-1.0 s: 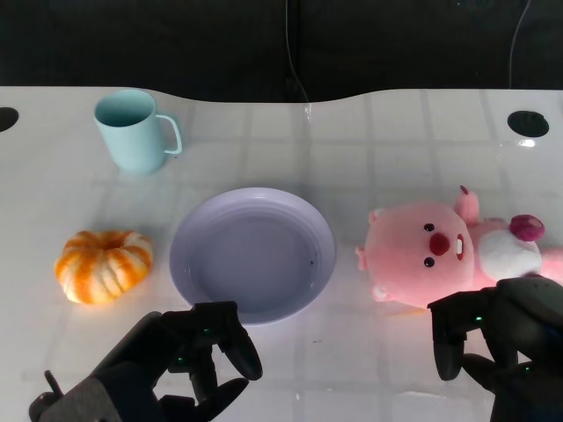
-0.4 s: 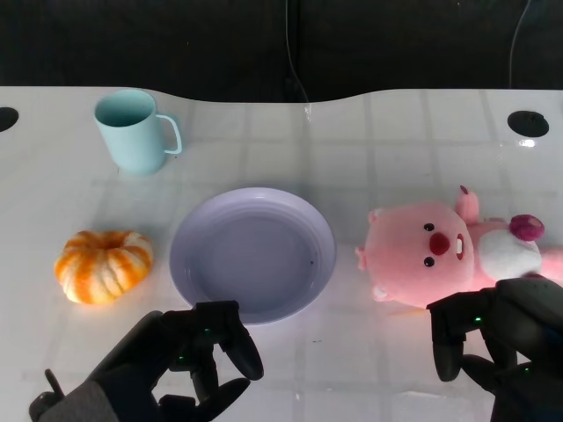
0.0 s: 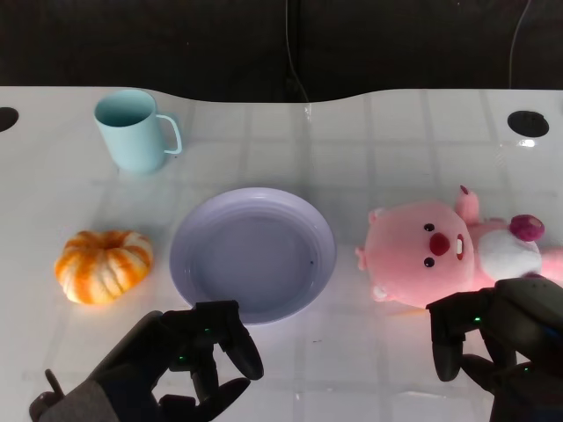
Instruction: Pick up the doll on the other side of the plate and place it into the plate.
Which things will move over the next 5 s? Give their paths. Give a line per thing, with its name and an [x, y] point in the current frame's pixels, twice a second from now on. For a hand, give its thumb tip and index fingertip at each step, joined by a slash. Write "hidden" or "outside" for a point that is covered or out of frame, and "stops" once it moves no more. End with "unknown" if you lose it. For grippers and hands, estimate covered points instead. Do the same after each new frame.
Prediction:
pink plush doll: [459, 257] [459, 257] [459, 257] [459, 257] [459, 257] [458, 249] [455, 236] [453, 222] [412, 187] [362, 147] [270, 162]
left robot hand: [248, 381]/[258, 377] [246, 381]/[257, 377] [246, 382]/[256, 378] [249, 386]/[258, 382] [249, 390]/[258, 387] [251, 394]/[261, 392] [256, 398]/[266, 397] [260, 402]/[271, 402] [262, 400]/[273, 401] [262, 397]/[274, 397] [267, 402]/[276, 400]
right robot hand: [461, 359]/[446, 379] [443, 338]/[411, 332] [446, 314]/[424, 224] [479, 313]/[457, 200] [491, 303]/[472, 205] [488, 288]/[472, 212] [485, 274]/[472, 208] [483, 260]/[472, 205] [446, 221]/[434, 161] [400, 176]/[385, 107] [312, 176]/[299, 127]

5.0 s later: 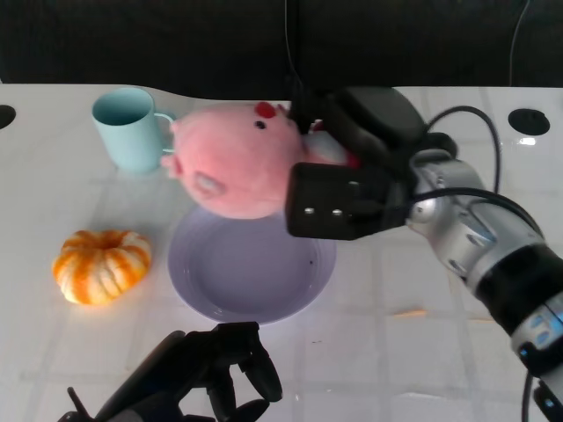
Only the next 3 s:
pink plush doll: [270, 162] [225, 180] [232, 242] [236, 232] stops
left robot hand: [267, 402]/[276, 400] [275, 406]/[284, 404] [277, 403]/[286, 401] [275, 400]/[284, 397] [277, 396]/[285, 393] [270, 392]/[281, 393] [254, 389]/[264, 390]
right robot hand: [312, 176]/[299, 127] [271, 186]/[252, 145] [304, 211]/[256, 160] [319, 238]/[266, 158] [399, 275]/[355, 224] [454, 350]/[413, 327] [461, 359]/[435, 372]

